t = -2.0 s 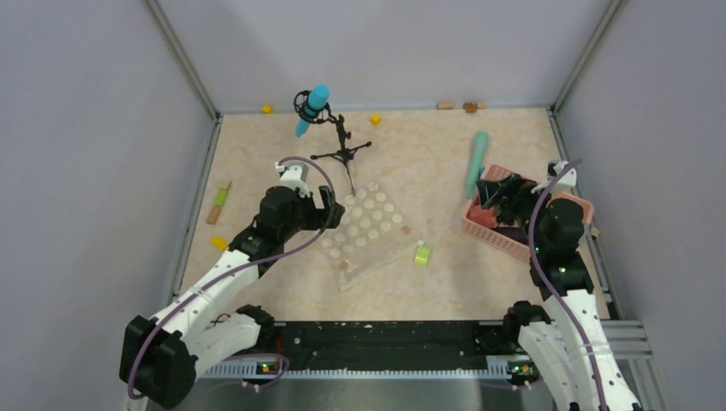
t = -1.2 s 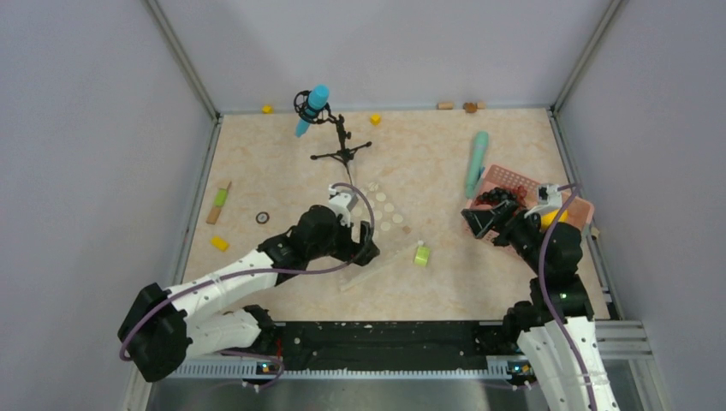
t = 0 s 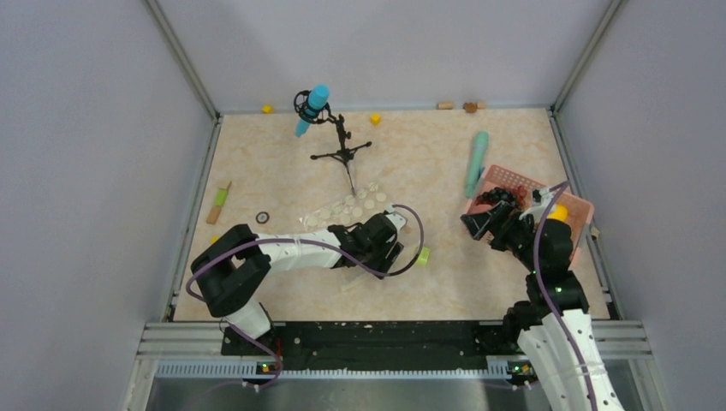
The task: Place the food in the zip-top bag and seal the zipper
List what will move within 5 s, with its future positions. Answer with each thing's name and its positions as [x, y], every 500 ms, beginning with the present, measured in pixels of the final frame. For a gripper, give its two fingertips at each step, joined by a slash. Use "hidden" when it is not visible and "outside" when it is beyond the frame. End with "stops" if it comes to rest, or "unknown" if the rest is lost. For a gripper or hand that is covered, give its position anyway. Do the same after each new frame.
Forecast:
clear dotted zip-top bag: [361, 234] [360, 233] [345, 227] [303, 216] [315, 219] [351, 242] [357, 250] [358, 248] [360, 236] [353, 230] [350, 248]
left gripper: [392, 235]/[403, 245] [390, 240]/[395, 244] [366, 224]/[370, 228] [310, 218]/[314, 220] [337, 219]/[342, 222] [367, 247]/[371, 251] [371, 252]/[375, 256] [370, 252]/[374, 255] [334, 233]/[338, 236] [312, 222]/[318, 226] [340, 215]/[351, 234]
right gripper: [461, 217]/[475, 240] [459, 218]/[474, 241] [451, 221]/[467, 242] [397, 251]/[421, 270] [385, 250]/[406, 267] [381, 243]/[397, 259] [373, 238]/[384, 253] [375, 236]/[383, 252] [387, 237]/[390, 241] [386, 236]/[390, 239] [366, 235]/[369, 237]

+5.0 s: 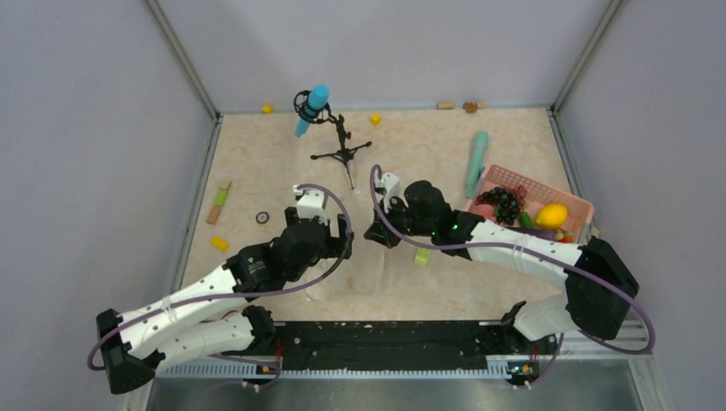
clear dotted zip-top bag: [349, 250] [352, 238] [358, 228] [355, 227] [365, 223] [350, 228] [338, 231] [333, 233] [339, 235] [342, 235] [345, 235]
left gripper: [341, 215]/[353, 235] [332, 216]/[337, 219] [326, 218]/[330, 221] [321, 227]/[326, 230] [330, 231]/[335, 235] [324, 231]/[329, 234] [324, 229]/[329, 232] [329, 227]/[333, 230] [334, 227]/[338, 230] stops
right gripper: [364, 235]/[368, 237] [369, 221]/[372, 224] [392, 214]/[395, 217] [389, 223]/[406, 235] [406, 221]/[423, 238] [397, 219]/[417, 239] [432, 209]/[452, 227] [467, 205]/[488, 218] [467, 214]/[490, 225] [470, 214]/[492, 225] [475, 210]/[496, 224]

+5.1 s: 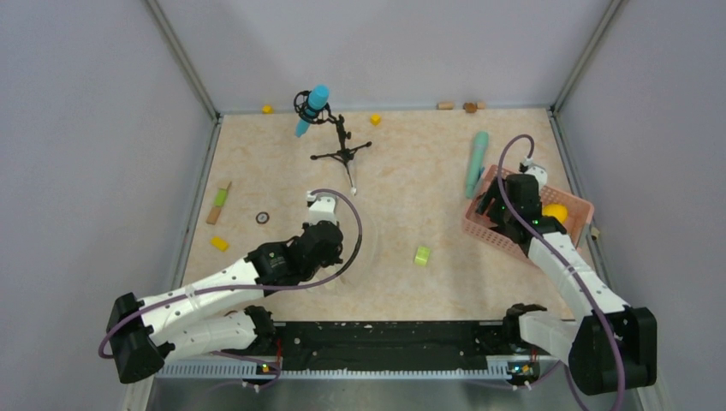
clear dotted zip-top bag: [346, 235] [347, 235] [349, 237] [350, 240] [351, 246] [351, 245] [352, 233] [353, 221] [353, 224] [357, 226] [360, 226]
pinkish-red peach: hidden hidden [405, 230] [371, 240] [360, 250] [354, 251] [352, 243] [347, 238] [345, 245] stops
left gripper: [336, 227]/[340, 230] [337, 227]/[341, 231] [338, 228]/[343, 232] [343, 235]/[346, 239] [345, 238]/[349, 242] [344, 240]/[348, 243] [341, 233]/[345, 236] [336, 222]/[339, 226] [338, 226]/[342, 229] [344, 227]/[347, 231] [346, 228]/[350, 232]
right gripper: [476, 209]/[497, 224] [468, 203]/[481, 221] [414, 221]/[404, 239] [380, 229]/[366, 252] [368, 238]/[379, 258] [367, 238]/[390, 258] [389, 220]/[406, 242] [445, 192]/[456, 211] [476, 191]/[494, 206] [482, 195]/[498, 212] [485, 195]/[498, 211]

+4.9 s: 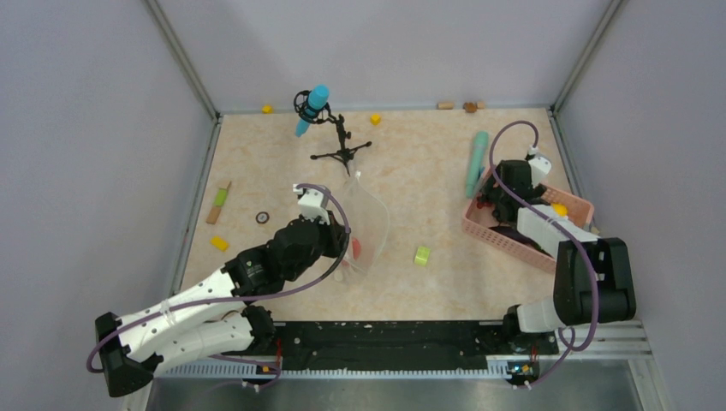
clear dotted zip-top bag: [360, 226] [361, 227] [362, 227] [363, 227] [363, 228] [364, 229] [363, 233] [354, 247] [357, 253] stops
pinkish-red peach: [349, 249] [349, 249] [351, 250] [352, 250] [352, 250] [353, 251] [351, 253] [339, 266] [340, 271] stops
black grape bunch: [503, 204] [504, 204] [508, 203] [488, 189] [405, 197] [366, 211] [367, 219] [366, 235] [366, 246] stops
right gripper: [483, 194]/[498, 212] [489, 198]/[497, 209] [499, 199]/[504, 205] [487, 184]/[491, 190] [409, 193]/[412, 198] [372, 206]/[374, 211] [371, 212]/[375, 219] [366, 217]/[381, 234] [385, 219]/[399, 239] [403, 233]/[415, 252] [398, 241]/[410, 257]

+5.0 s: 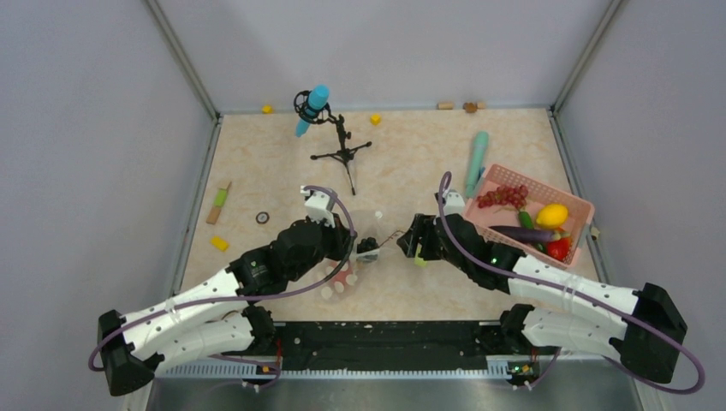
clear dotted zip-top bag: [357, 254] [357, 254] [361, 249] [377, 236] [383, 236] [389, 234] stops
pinkish-red peach: [340, 272] [339, 272] [348, 267] [383, 257] [389, 259] stops
black grape bunch: [366, 249] [366, 250] [366, 246] [373, 236] stops
right gripper: [398, 241]/[410, 257] [394, 245]/[404, 257] [392, 236]/[396, 240] [391, 209]/[396, 217] [400, 205]/[409, 228] [442, 189]/[450, 209] [486, 191]/[504, 205] [506, 193]/[519, 211] [509, 191]/[522, 212] [514, 191]/[524, 207] [516, 194]/[523, 205]

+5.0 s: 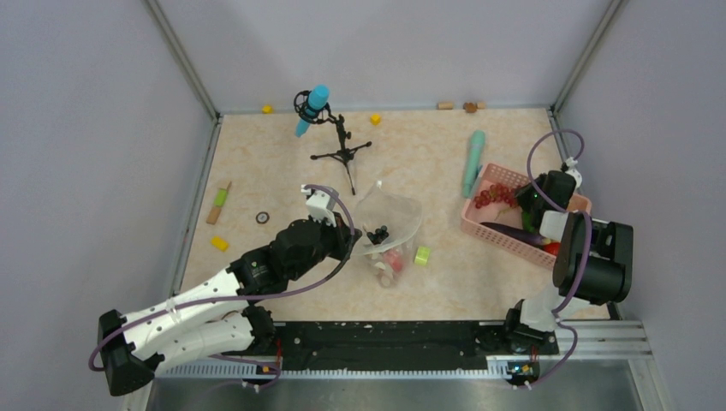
red grape bunch: [499, 196] [501, 196] [517, 188] [509, 184] [471, 203] [424, 205] [390, 207] [380, 216] [379, 227] stops
right gripper: [516, 194]/[523, 205] [518, 196]/[521, 200] [530, 181]/[531, 187] [524, 173]/[525, 179] [489, 181]/[491, 186] [439, 184]/[441, 189] [400, 188]/[403, 192] [385, 199]/[388, 204] [381, 213]/[395, 233] [421, 200]/[436, 217] [460, 188]/[477, 202]

